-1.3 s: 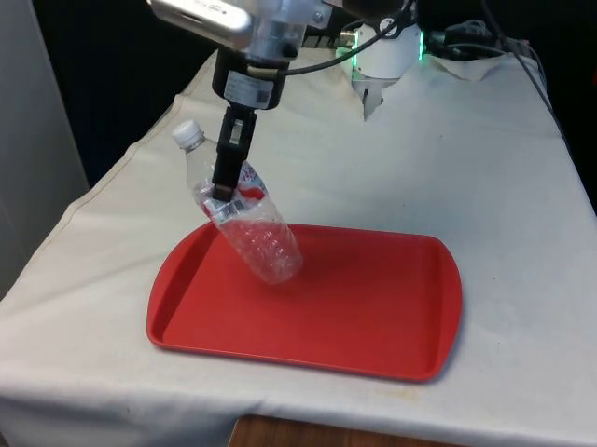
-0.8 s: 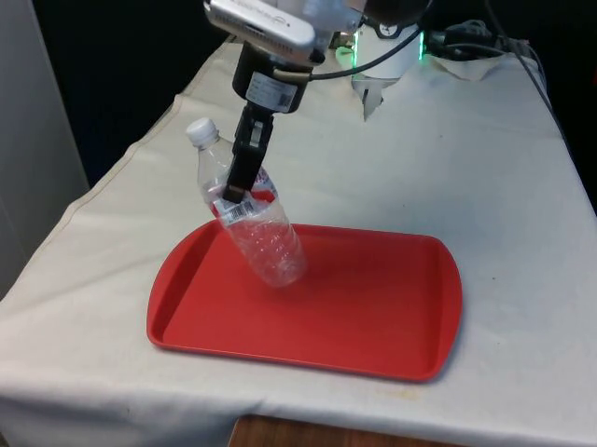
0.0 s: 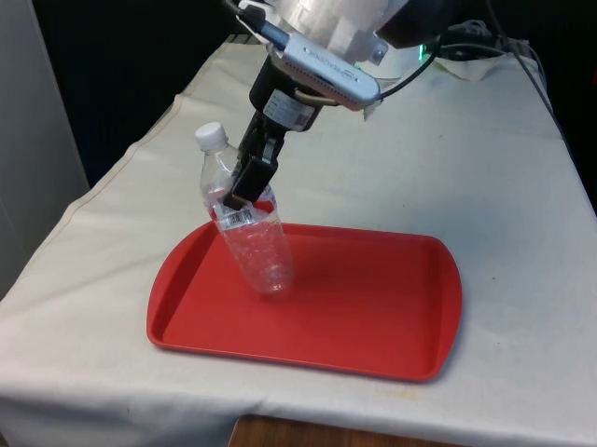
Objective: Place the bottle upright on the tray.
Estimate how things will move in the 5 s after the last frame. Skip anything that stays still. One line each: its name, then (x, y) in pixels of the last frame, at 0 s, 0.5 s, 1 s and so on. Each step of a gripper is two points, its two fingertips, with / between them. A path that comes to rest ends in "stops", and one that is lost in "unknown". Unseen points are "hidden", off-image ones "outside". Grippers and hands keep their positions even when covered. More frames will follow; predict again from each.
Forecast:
clear plastic bottle with white cap: (247, 215) (254, 217) (259, 217) (264, 219) (270, 224) stops
black two-finger gripper: (230, 205)/(236, 183) (239, 207)/(243, 184) (246, 207)/(249, 185) (252, 209)/(255, 185) (259, 213)/(260, 189) (264, 214)/(265, 190) (263, 216)/(264, 192) (265, 224)/(267, 184) (264, 225)/(267, 181) (261, 214)/(265, 171) (256, 200)/(262, 157)

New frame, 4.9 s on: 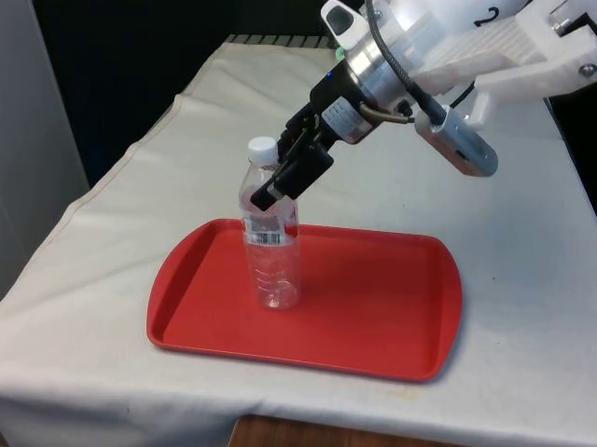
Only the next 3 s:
black two-finger gripper: (257, 203)/(263, 161) (250, 186)/(259, 145) (245, 169)/(259, 129) (236, 161)/(255, 124) (227, 154)/(252, 119) (218, 148)/(248, 115) (210, 142)/(244, 115)

